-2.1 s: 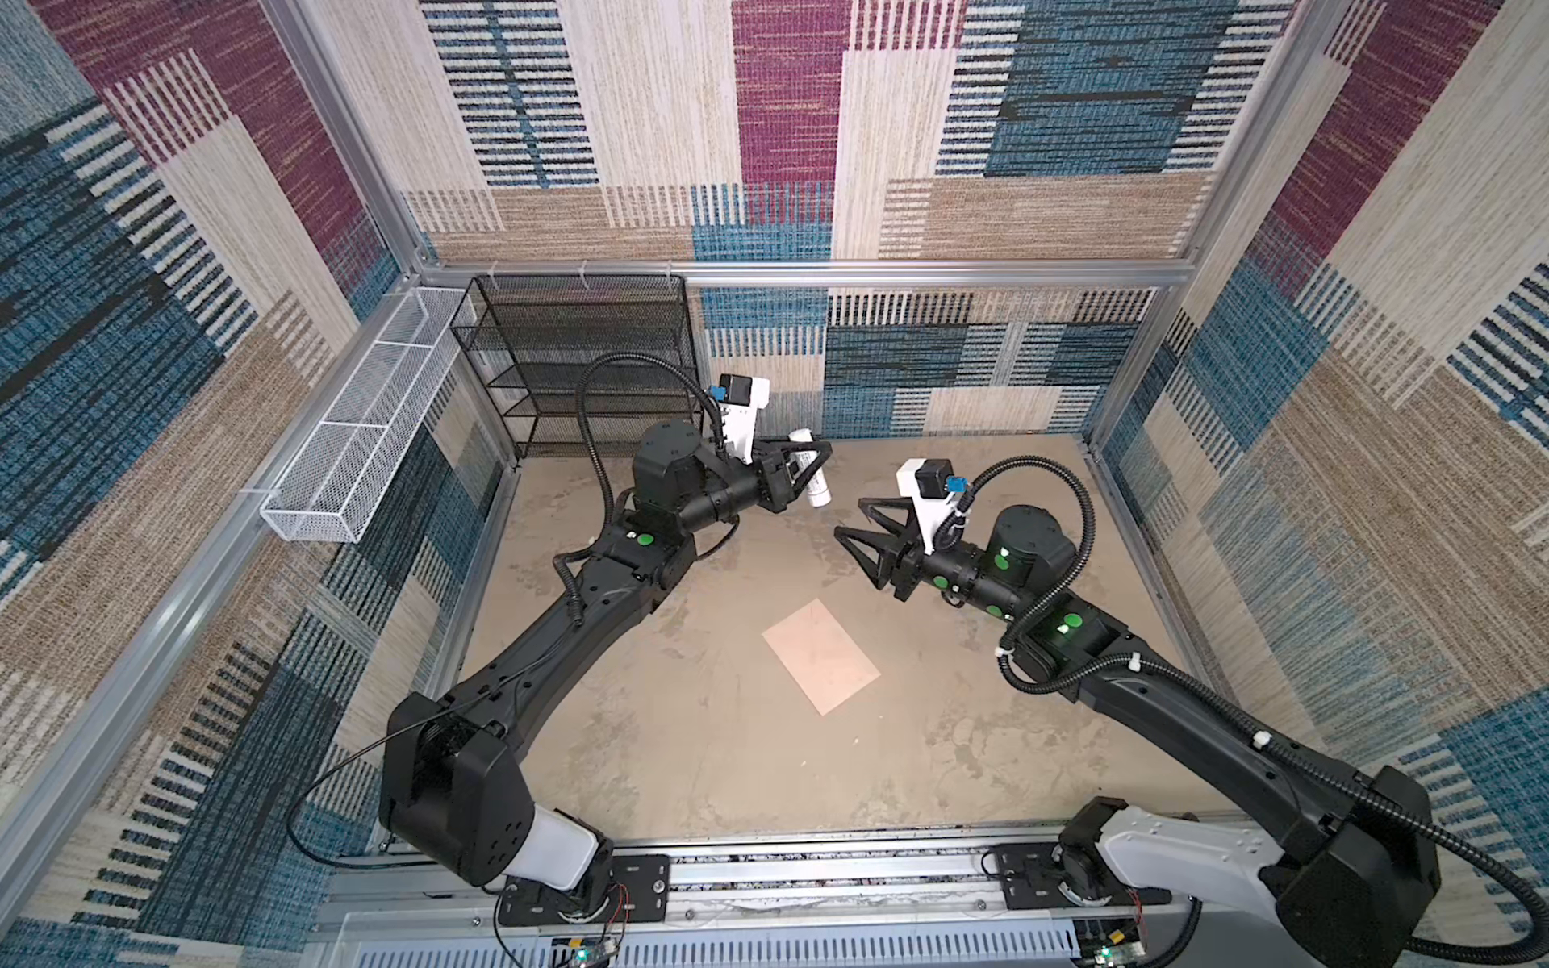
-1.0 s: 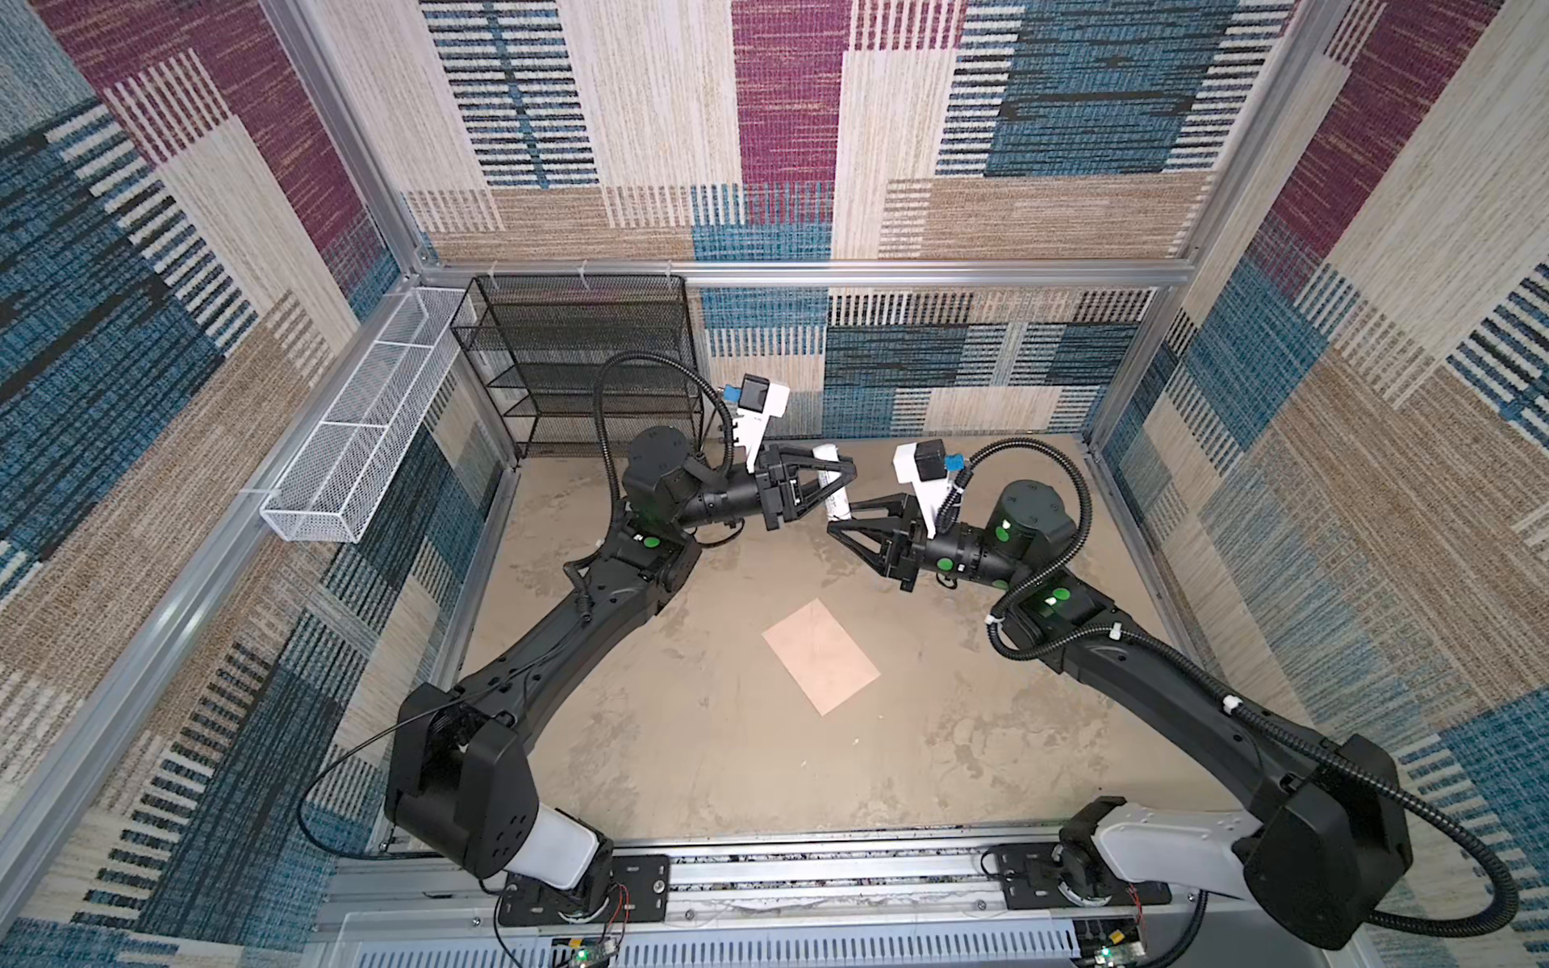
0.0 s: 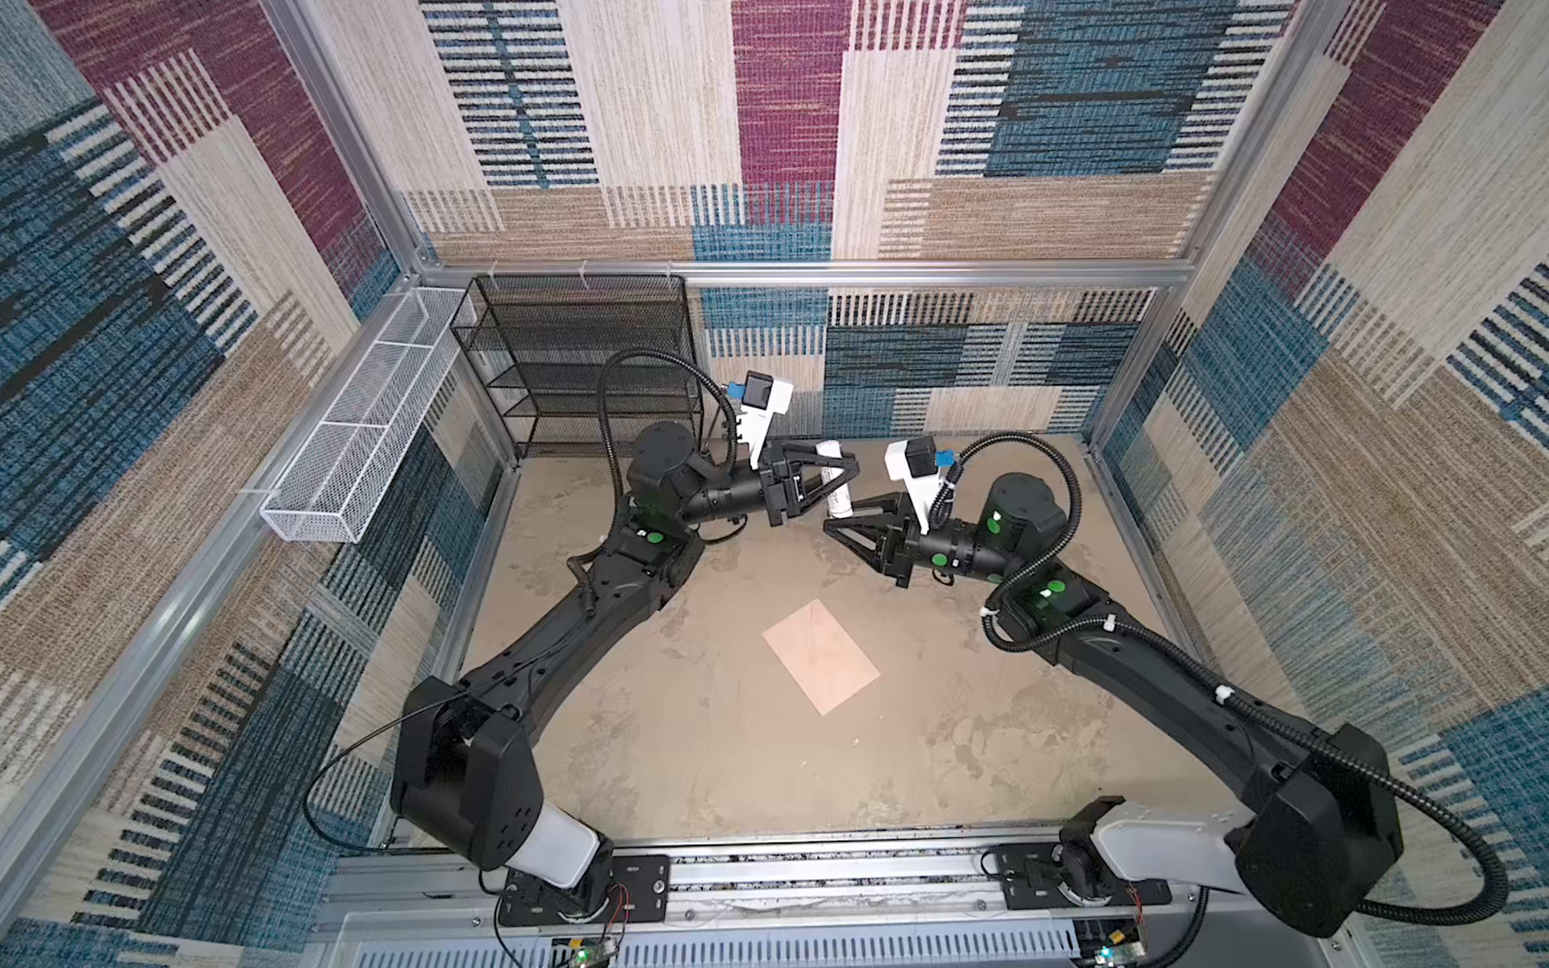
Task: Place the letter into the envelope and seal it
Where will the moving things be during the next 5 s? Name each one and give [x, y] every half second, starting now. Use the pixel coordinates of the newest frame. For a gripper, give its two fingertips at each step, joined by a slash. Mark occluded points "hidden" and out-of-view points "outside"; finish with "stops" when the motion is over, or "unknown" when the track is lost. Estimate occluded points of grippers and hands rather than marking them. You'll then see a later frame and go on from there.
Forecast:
white glue stick: [835, 482] [844, 475] [845, 469] [825, 477] [816, 469] [821, 474] [826, 480] [828, 482] [839, 464] [844, 450] [829, 445]
robot's left gripper: [854, 461]/[857, 468] [858, 458]/[868, 464] [860, 448]/[873, 453] [830, 454]/[842, 456] [829, 444]/[834, 448] [838, 453]/[840, 458] [845, 461]/[847, 466] [847, 461]/[848, 467] [855, 449]/[862, 456] [857, 427]/[870, 430] [839, 425]/[850, 427]
robot's right gripper: [824, 525]/[829, 513] [834, 511]/[842, 503] [843, 494]/[858, 489] [833, 514]/[872, 494] [832, 534]/[849, 510] [821, 536]/[826, 516] [817, 532]/[823, 508] [818, 525]/[821, 514] [825, 505]/[831, 495] [841, 473]/[856, 466] [837, 497]/[874, 478]

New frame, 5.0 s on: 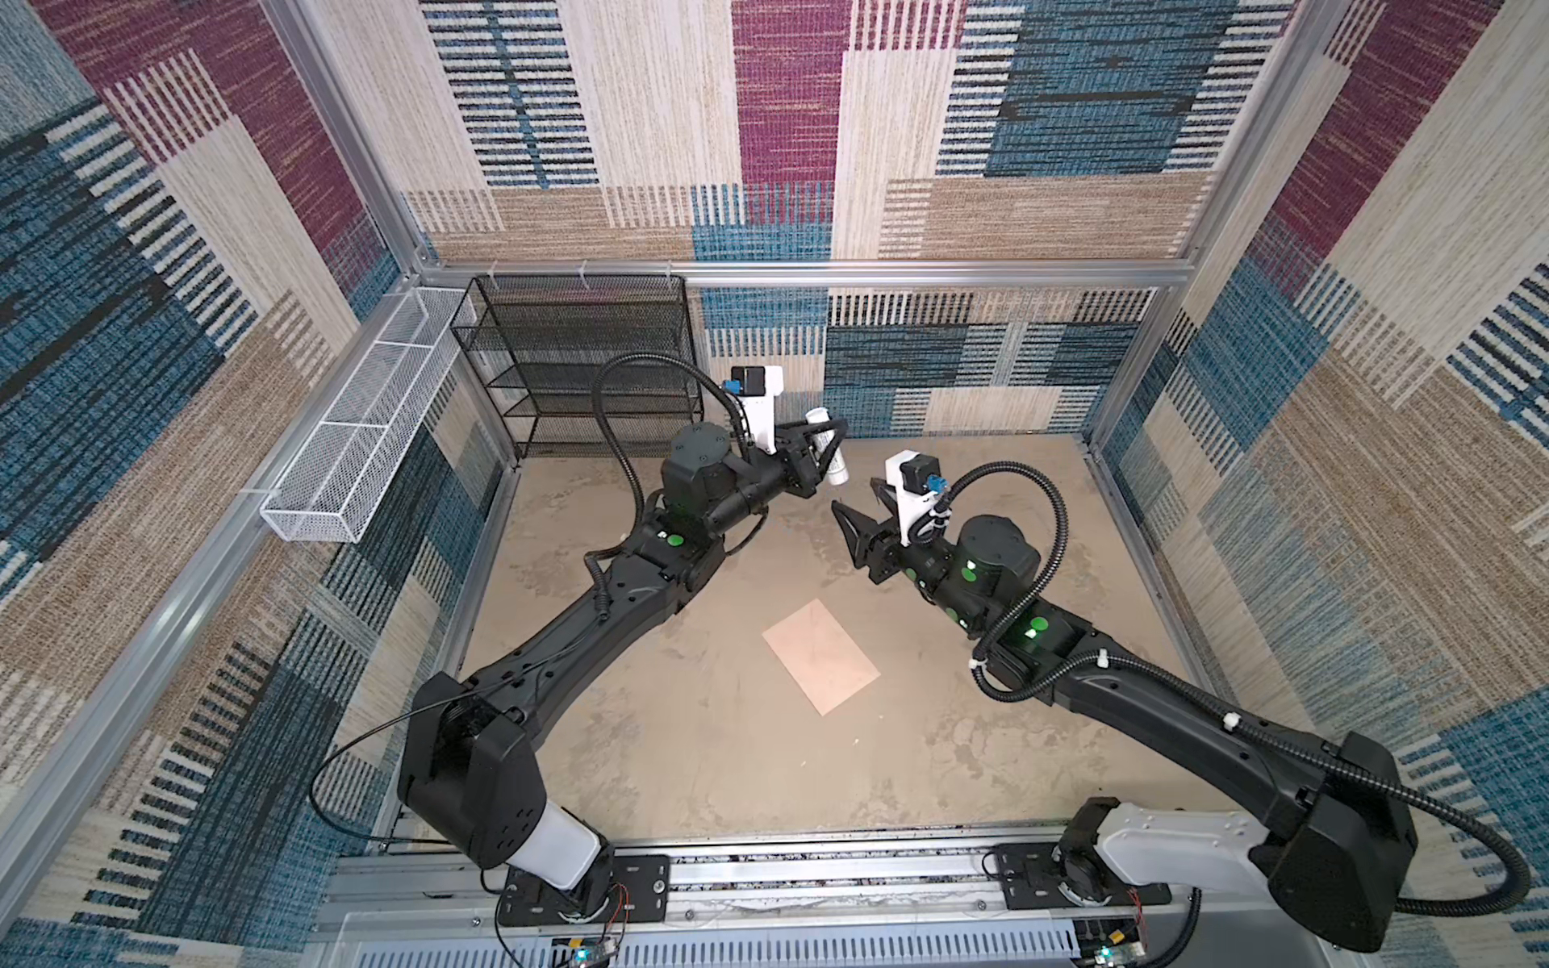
white glue stick: [828, 445] [823, 456] [827, 472] [830, 474] [834, 475] [835, 476] [835, 474] [836, 474] [840, 473] [850, 470] [859, 467]
robot's left gripper: [834, 423]/[845, 424] [835, 429]/[841, 433] [844, 449]/[846, 454] [849, 453]/[850, 459] [853, 454]/[853, 459] [854, 455]/[855, 460] [855, 451]/[855, 456] [856, 452]/[857, 457] [858, 457]/[859, 462] [864, 460]/[871, 466] [872, 449]/[882, 455]
robot's right gripper: [836, 502]/[874, 483] [834, 523]/[853, 499] [827, 531]/[835, 507] [824, 527]/[831, 506] [823, 522]/[827, 510] [822, 519]/[827, 505] [828, 524]/[832, 510] [827, 523]/[830, 509] [826, 523]/[829, 513] [835, 515]/[841, 508] [843, 503]/[855, 496]

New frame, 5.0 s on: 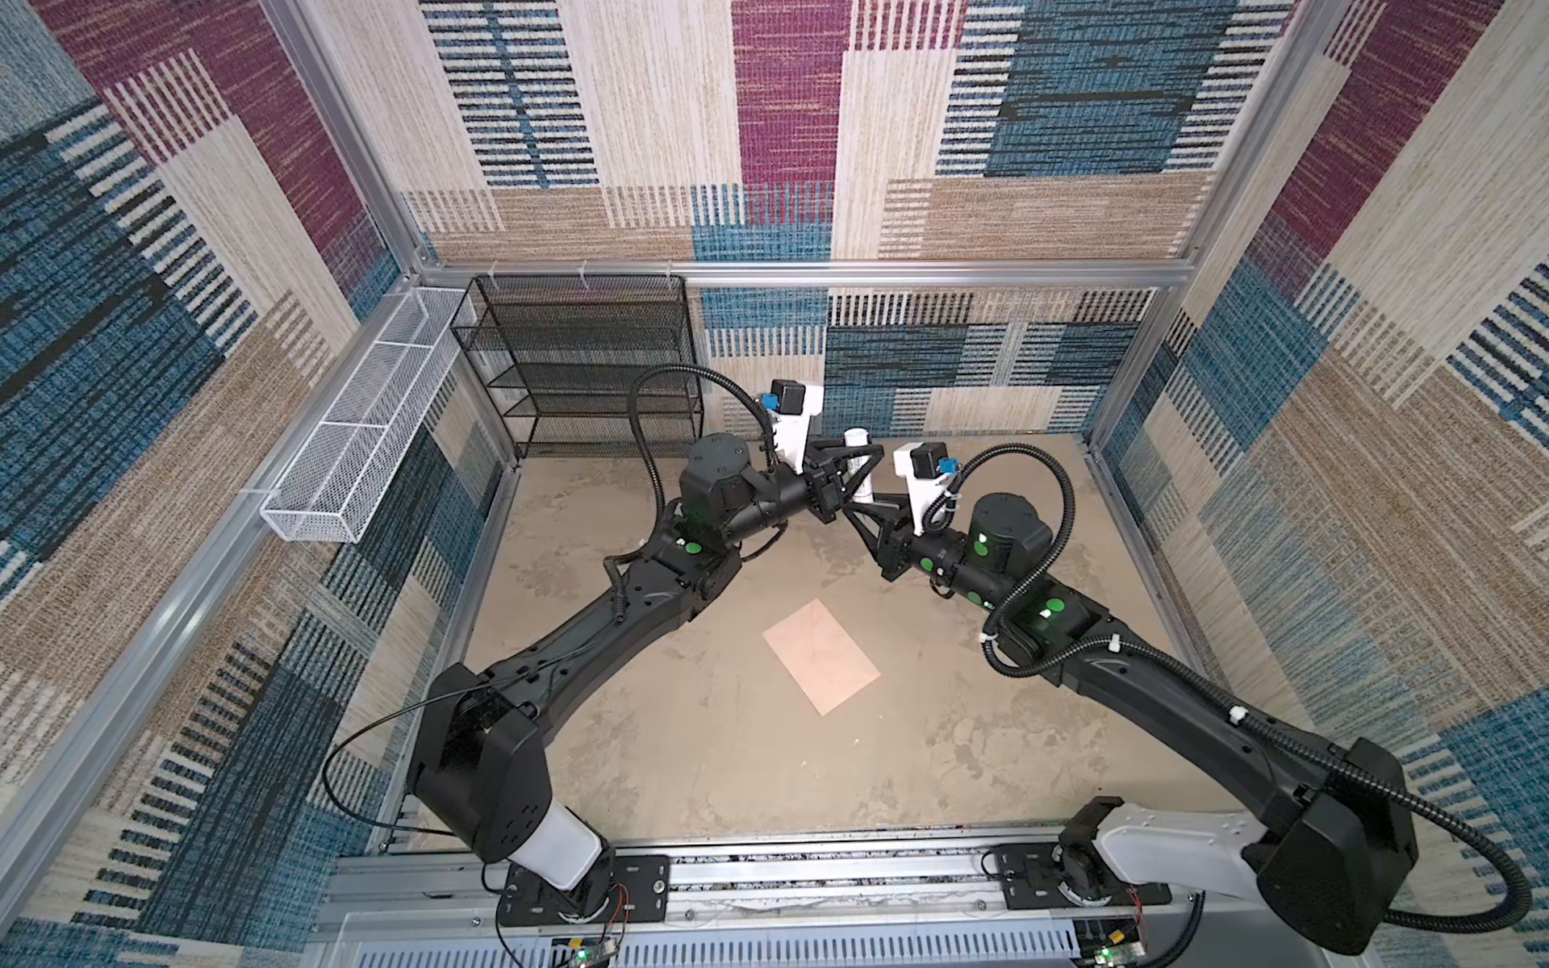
white glue stick: [859, 467] [857, 461] [843, 460] [826, 460] [830, 467] [835, 465] [844, 463] [856, 457] [853, 457] [846, 467] [849, 474]
robot's left gripper: [872, 450]/[882, 455] [867, 438]/[879, 442] [827, 436]/[837, 438] [839, 434]/[842, 438] [847, 444]/[848, 449] [856, 443]/[856, 448] [860, 444]/[863, 450] [874, 441]/[884, 447] [864, 440]/[874, 444] [862, 447]/[868, 451] [871, 457]/[875, 463]
robot's right gripper: [843, 503]/[854, 496] [844, 491]/[859, 485] [829, 521]/[857, 498] [836, 529]/[844, 506] [826, 517]/[829, 498] [825, 510]/[827, 500] [832, 505]/[835, 496] [855, 492]/[866, 484] [844, 485]/[878, 468] [829, 497]/[858, 474] [832, 498]/[844, 486]

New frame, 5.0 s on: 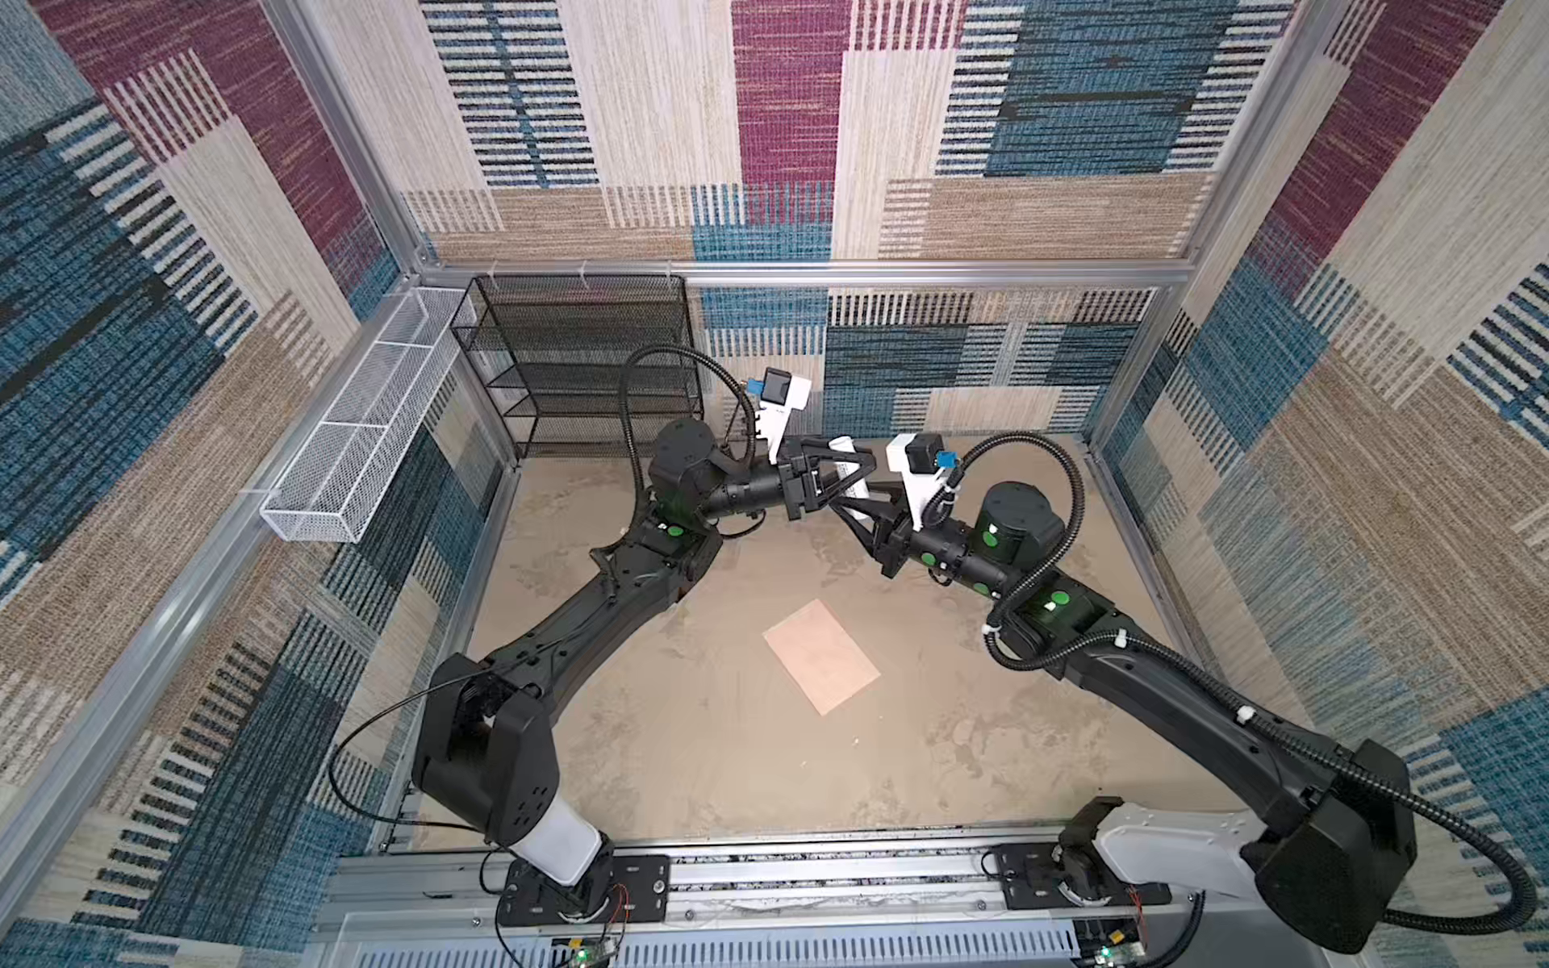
white glue stick: [849, 474] [860, 474] [868, 470] [856, 480] [834, 497] [820, 526] [823, 567] [838, 587] [850, 601] [862, 582] [872, 555]
robot's left gripper: [871, 457]/[874, 463] [871, 451]/[877, 460] [876, 456]/[879, 461] [876, 461]/[880, 467] [829, 468]/[838, 475] [818, 513]/[827, 521] [823, 557]/[832, 565] [843, 580]/[852, 589] [853, 591]/[861, 600] [866, 570]/[874, 579] [873, 542]/[881, 549]
robot's right gripper: [833, 497]/[844, 487] [838, 496]/[847, 489] [842, 487]/[851, 480] [840, 491]/[850, 484] [883, 502]/[914, 490] [926, 503]/[958, 510] [940, 559]/[974, 568] [948, 582]/[979, 589] [942, 594]/[968, 600] [932, 570]/[960, 578] [918, 548]/[943, 554]

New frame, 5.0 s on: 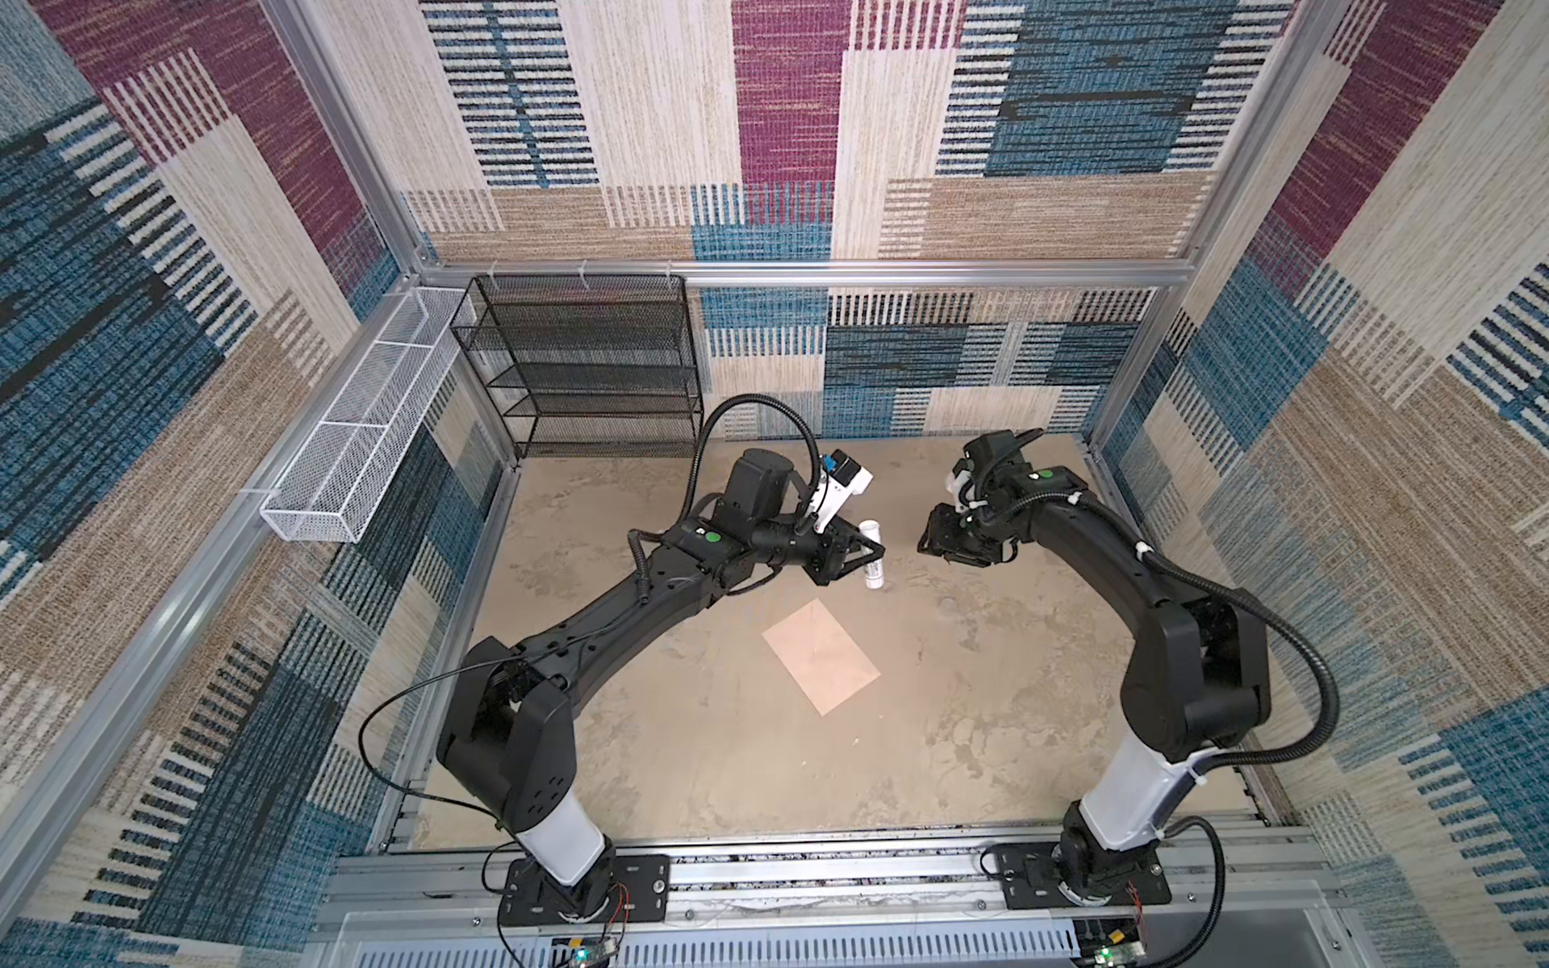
white glue stick: [871, 554] [876, 566] [879, 588] [901, 611] [906, 612] [909, 609] [912, 603] [919, 599] [920, 600] [843, 618] [796, 675]
robot's left gripper: [873, 543]/[881, 551] [877, 556]/[885, 561] [880, 578]/[889, 583] [905, 604]/[916, 609] [907, 604]/[918, 609] [917, 616]/[930, 623] [911, 616]/[930, 627] [916, 600]/[934, 611] [928, 603]/[934, 607] [847, 607]/[858, 614] [800, 682]/[810, 691]
robot's right gripper: [919, 548]/[944, 555] [897, 574]/[920, 575] [908, 653]/[928, 636] [893, 653]/[909, 635] [887, 647]/[896, 639] [888, 641]/[896, 634] [893, 636]/[900, 630] [893, 631]/[899, 627] [889, 637]/[902, 628] [901, 617]/[932, 616] [925, 578]/[962, 587]

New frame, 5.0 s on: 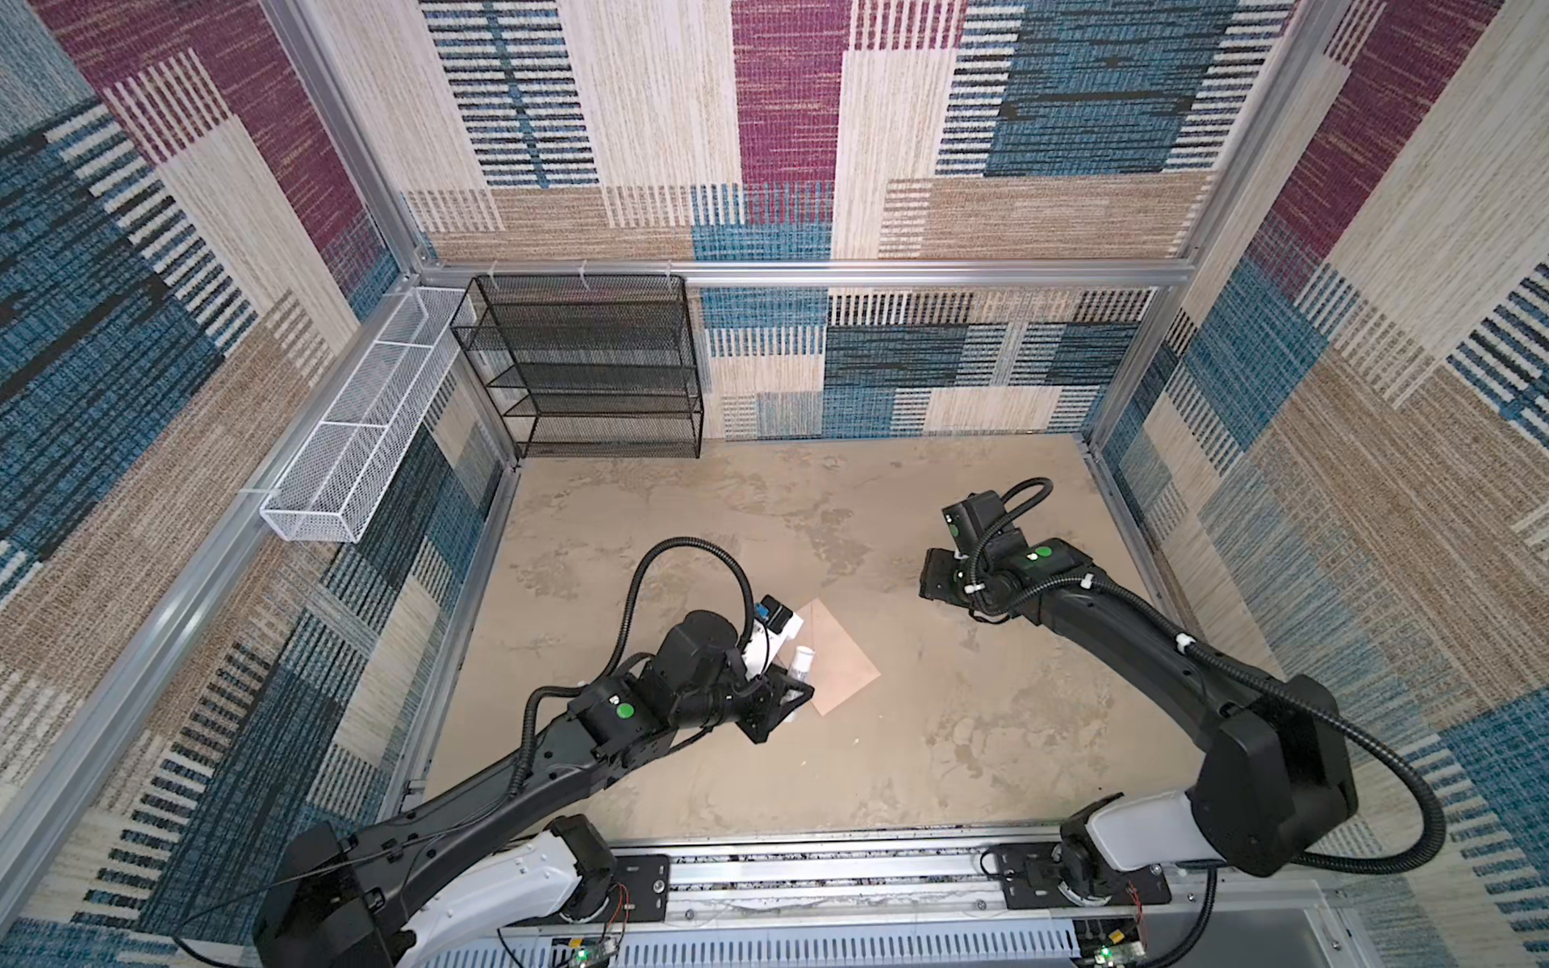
white glue stick: [796, 675] [801, 685] [801, 687] [802, 688] [803, 689] [804, 690] [805, 693] [805, 695] [809, 697] [820, 694] [830, 692]
small clear glue cap: [954, 605] [954, 605] [954, 605] [954, 605] [954, 605] [948, 607] [918, 628] [888, 649] [864, 666] [858, 668] [852, 670]
robot's left gripper: [800, 682]/[810, 691] [807, 689]/[816, 700] [809, 691]/[818, 702] [811, 693]/[820, 704] [811, 694]/[820, 704] [810, 694]/[819, 705] [807, 690]/[816, 702] [808, 694]/[816, 707] [820, 695]/[828, 709] [830, 693]/[838, 707] [840, 693]/[848, 707]
robot's right gripper: [925, 578]/[962, 587] [932, 591]/[967, 597] [937, 596]/[967, 601] [939, 602]/[962, 606] [938, 603]/[956, 607] [940, 592]/[955, 594] [916, 597]/[930, 600] [879, 653]/[887, 652] [867, 667]/[874, 666] stops

